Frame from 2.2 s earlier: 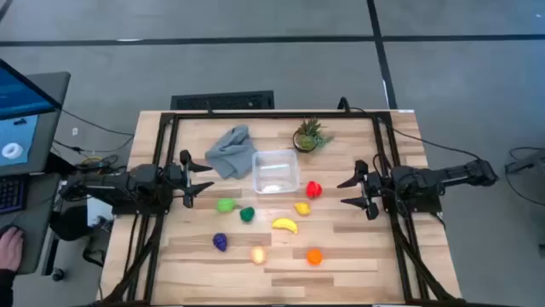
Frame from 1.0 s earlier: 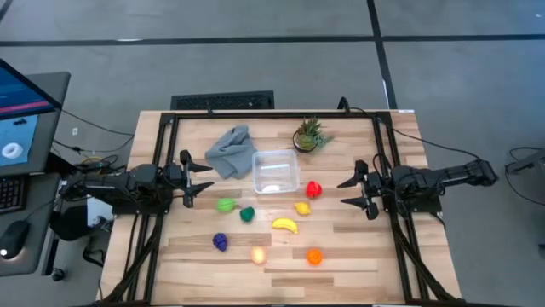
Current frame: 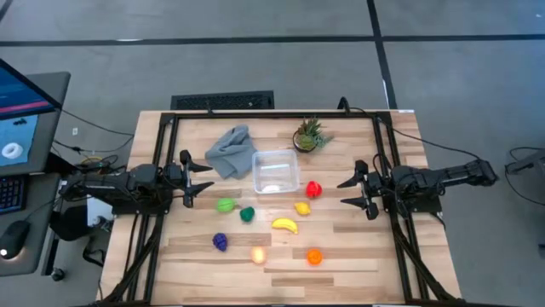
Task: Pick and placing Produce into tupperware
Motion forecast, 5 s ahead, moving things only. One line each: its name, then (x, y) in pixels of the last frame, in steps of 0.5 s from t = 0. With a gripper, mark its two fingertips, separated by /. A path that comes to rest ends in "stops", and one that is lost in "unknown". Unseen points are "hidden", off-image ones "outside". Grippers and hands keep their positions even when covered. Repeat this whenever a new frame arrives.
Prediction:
robot's left gripper: (214, 170)/(215, 183) (214, 170)/(215, 183) (214, 170)/(215, 183) (214, 170)/(215, 183) (214, 170)/(215, 183) (214, 170)/(215, 183) (214, 170)/(215, 183) (214, 169)/(215, 182) (213, 167)/(213, 178) (186, 154)/(181, 168) (207, 162)/(206, 176)
robot's right gripper: (341, 201)/(337, 186) (341, 201)/(337, 186) (341, 201)/(337, 186) (341, 201)/(337, 186) (341, 201)/(337, 186) (341, 201)/(337, 186) (341, 201)/(337, 186) (341, 200)/(337, 187) (341, 198)/(337, 186) (368, 179)/(359, 165) (351, 183)/(345, 168)

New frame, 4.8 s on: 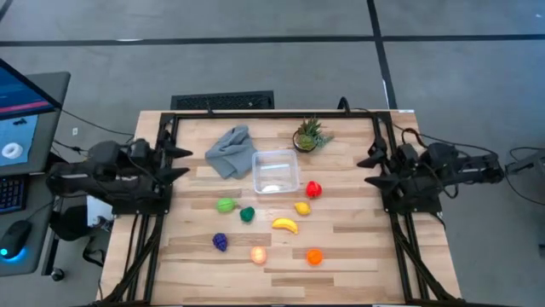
robot's left gripper: (196, 154)/(193, 169) (216, 167)/(217, 177) (224, 166)/(224, 176) (223, 163)/(224, 172) (224, 173)/(223, 184) (220, 193)/(220, 203) (220, 189)/(220, 202) (219, 192)/(219, 205) (223, 192)/(224, 207) (225, 195)/(227, 210) (230, 197)/(231, 211)
robot's right gripper: (364, 180)/(356, 164) (355, 173)/(345, 160) (373, 162)/(359, 150) (363, 161)/(353, 149) (336, 172)/(331, 161) (316, 191)/(315, 182) (318, 196)/(319, 185) (323, 195)/(325, 183) stops

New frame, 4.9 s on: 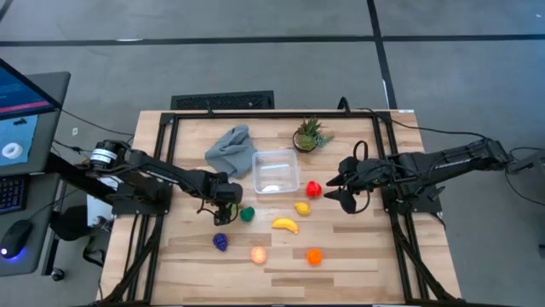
light green toy fruit: (227, 206) (227, 205) (229, 202) (234, 195) (240, 189) (250, 176) (258, 167) (263, 166) (268, 167) (274, 167) (279, 167)
robot's left gripper: (229, 196)/(230, 211) (228, 196)/(228, 211) (227, 198)/(227, 210) (232, 198)/(233, 209) (239, 190)/(239, 201) (252, 170)/(254, 181) (261, 162)/(263, 173) (264, 162)/(266, 172) (271, 157)/(274, 168) (271, 157)/(274, 168) (280, 164)/(281, 175)

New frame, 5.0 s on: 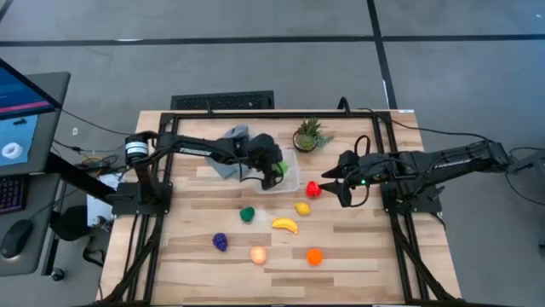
light green toy fruit: (279, 167) (278, 164) (278, 166) (279, 170) (280, 174) (278, 175) (277, 176) (282, 177) (285, 176) stops
robot's left gripper: (280, 164)/(281, 175) (279, 161)/(281, 172) (277, 159)/(279, 171) (277, 161)/(278, 172) (276, 160)/(278, 173) (274, 164)/(277, 178) (273, 154)/(275, 168) (238, 145)/(240, 161) (207, 142)/(212, 157) (196, 143)/(200, 157) (194, 140)/(199, 154)
robot's right gripper: (319, 186)/(322, 175) (320, 188)/(323, 177) (320, 188)/(323, 177) (320, 188)/(323, 177) (320, 188)/(323, 177) (330, 189)/(335, 177) (333, 179)/(343, 173) (320, 184)/(330, 181) (319, 175)/(329, 173) (317, 178)/(327, 174) (311, 180)/(322, 177)

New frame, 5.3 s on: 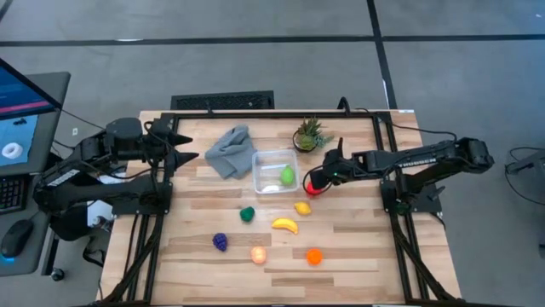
robot's right gripper: (313, 179)/(324, 177) (309, 179)/(319, 176) (310, 177)/(320, 174) (313, 179)/(323, 176) (313, 183)/(324, 181) (309, 190)/(321, 187) (305, 188)/(315, 183) (306, 191)/(313, 181) (319, 196)/(323, 184) (317, 193)/(321, 181) (313, 192)/(320, 175)

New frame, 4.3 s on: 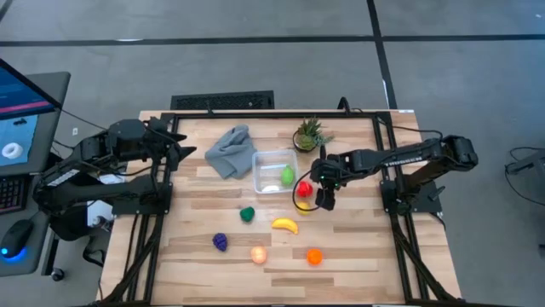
robot's right gripper: (317, 195)/(321, 182) (316, 191)/(322, 177) (306, 190)/(314, 174) (304, 194)/(314, 178) (299, 192)/(310, 177) (300, 195)/(312, 180) (297, 194)/(309, 180) (299, 192)/(312, 177) (304, 192)/(317, 177) stops

